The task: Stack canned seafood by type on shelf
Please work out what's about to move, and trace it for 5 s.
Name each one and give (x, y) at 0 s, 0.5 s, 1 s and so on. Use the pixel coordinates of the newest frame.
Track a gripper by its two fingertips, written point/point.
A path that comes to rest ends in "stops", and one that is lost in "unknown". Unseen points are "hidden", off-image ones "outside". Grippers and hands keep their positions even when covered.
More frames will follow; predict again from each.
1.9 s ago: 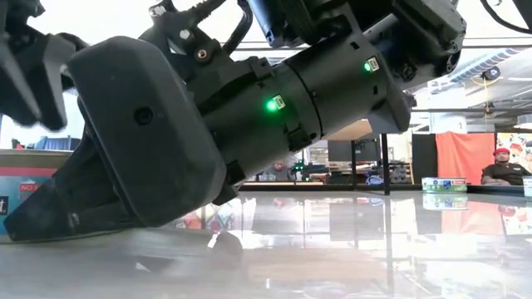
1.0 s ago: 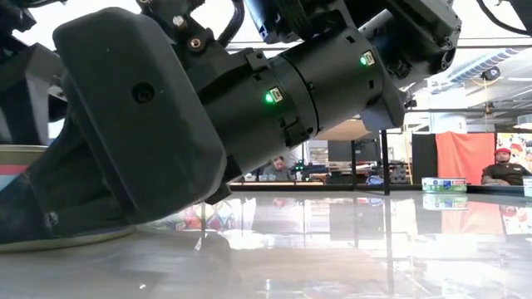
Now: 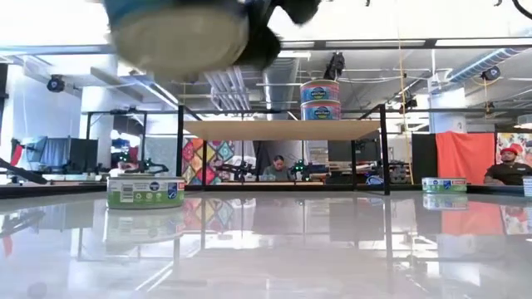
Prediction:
blue and pink salmon can: (178, 25) (301, 2) (325, 58) hidden hidden hidden hidden hidden hidden hidden hidden
robot's left gripper: outside outside (262, 44)/(262, 41) (275, 53)/(274, 51) (282, 66)/(282, 62) (282, 65)/(283, 60) (284, 65)/(286, 60) (286, 68)/(288, 63) (288, 66)/(290, 62) (294, 71)/(295, 67) (318, 72)/(319, 69)
robot's right gripper: outside/(190, 38) outside/(297, 18) (319, 62)/(324, 70) (321, 91)/(324, 95) (318, 99)/(320, 105) (317, 99)/(316, 107) (316, 112)/(316, 118) (317, 111)/(318, 117) (313, 113)/(317, 119) stops

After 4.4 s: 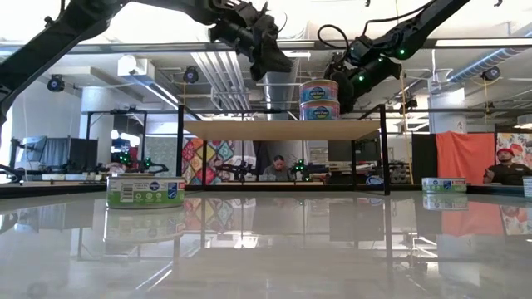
robot's left gripper: (291, 68)/(292, 64) (318, 69)/(319, 65) (321, 84)/(323, 81) (321, 99)/(323, 97) (318, 102)/(320, 100) (317, 99)/(319, 96) (297, 73)/(298, 70) (296, 102)/(297, 99) (294, 102)/(295, 98) (279, 79)/(280, 76) (244, 44)/(245, 41)
robot's right gripper: (313, 113)/(317, 119) (313, 113)/(317, 120) (312, 113)/(315, 119) (311, 112)/(314, 119) (313, 107)/(316, 115) (316, 101)/(318, 109) (317, 96)/(321, 104) (321, 102)/(325, 109) (322, 97)/(328, 103) (326, 74)/(333, 83) (319, 55)/(328, 65)

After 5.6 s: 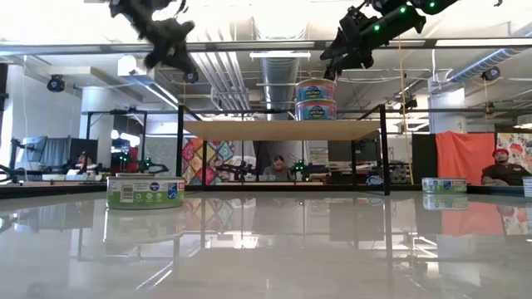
blue and pink salmon can: (135, 183) (135, 183) (134, 183) (128, 183) (111, 184) (100, 184) (124, 185) (158, 185) stops
robot's left gripper: (194, 74)/(197, 71) (155, 146)/(161, 145) (140, 173)/(146, 172) (122, 181)/(129, 180) (94, 178)/(103, 177) (80, 177)/(91, 177) (118, 176)/(129, 175) (190, 124)/(198, 122) (157, 100)/(160, 100) (126, 126)/(127, 128) (120, 144)/(122, 147)
robot's right gripper: (320, 58)/(330, 69) (319, 59)/(329, 70) (319, 56)/(330, 69) (320, 58)/(331, 70) (321, 60)/(330, 70) (323, 64)/(332, 72) (327, 55)/(334, 63) (319, 30)/(322, 40) outside/(329, 9) outside/(311, 15) outside/(320, 7)

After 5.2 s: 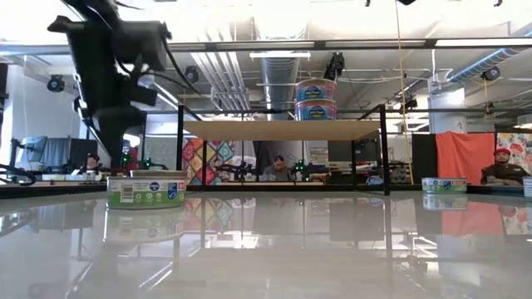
blue and pink salmon can: (158, 185) (187, 185) (252, 186) (253, 186) (283, 186) (326, 187) (332, 187) (334, 187) (336, 187) (338, 187) (343, 188)
robot's left gripper: (114, 158)/(116, 161) (148, 181)/(151, 181) (196, 155)/(196, 154) (213, 171)/(214, 172) (251, 195)/(249, 198) (295, 205)/(296, 209) (291, 189)/(291, 203) (309, 188)/(312, 205) (317, 186)/(322, 203) stops
robot's right gripper: outside outside outside/(335, 15) (325, 89)/(336, 109) (326, 111)/(331, 117) (383, 167)/(372, 153) (385, 194)/(372, 174) (371, 189)/(361, 168) (361, 185)/(352, 167) (384, 190)/(369, 183) (393, 189)/(380, 184)

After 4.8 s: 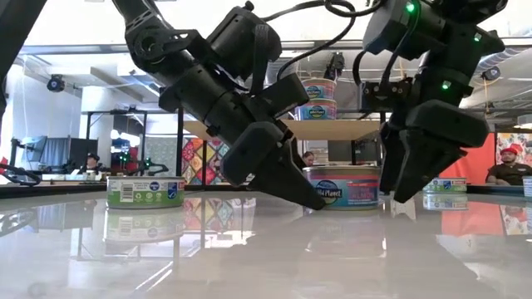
blue and pink salmon can: (343, 188) (343, 188) (345, 187) (341, 107) (322, 47) (314, 40) (317, 50) (320, 60) (319, 66) (316, 71) (316, 72)
robot's left gripper: (319, 188)/(320, 204) (334, 191)/(335, 206) (342, 188)/(347, 198) (337, 131)/(343, 121) (315, 47)/(324, 31) (303, 46)/(312, 36) (308, 70)/(318, 61) (314, 70)/(320, 56) (312, 71)/(314, 61) (311, 80)/(311, 71) (313, 81)/(313, 71)
robot's right gripper: (399, 193)/(384, 187) (380, 183)/(370, 179) (373, 180)/(361, 174) (388, 133)/(378, 141) (377, 45)/(370, 65) (340, 16)/(347, 27) (324, 5)/(337, 16) (310, 39)/(323, 44) (302, 54)/(315, 56) (296, 68)/(310, 68) (298, 71)/(311, 71)

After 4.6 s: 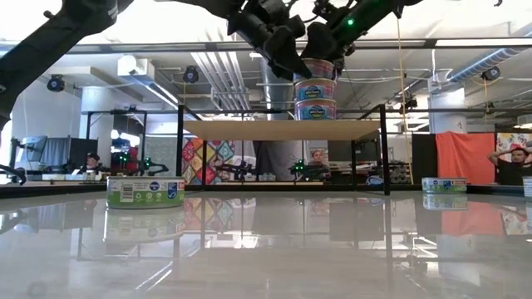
green and white tuna can: (145, 193) (145, 193) (145, 193) (145, 193) (145, 193) (145, 193) (145, 193) (145, 193) (145, 193) (139, 192) (128, 192)
robot's left gripper: (311, 80)/(310, 71) (314, 78)/(314, 68) (304, 69)/(303, 58) (283, 82)/(285, 64) (278, 53)/(278, 35) (233, 57)/(230, 26) (179, 50)/(147, 7) (130, 81)/(89, 43) (104, 142)/(72, 128) (96, 185)/(71, 190) (111, 193)/(97, 206)
robot's right gripper: (296, 69)/(309, 69) (300, 73)/(312, 72) (303, 77)/(315, 77) (302, 67)/(316, 67) (302, 18)/(312, 25) outside outside outside/(275, 25) (217, 89)/(251, 123) (199, 177)/(239, 171) (166, 184)/(208, 172)

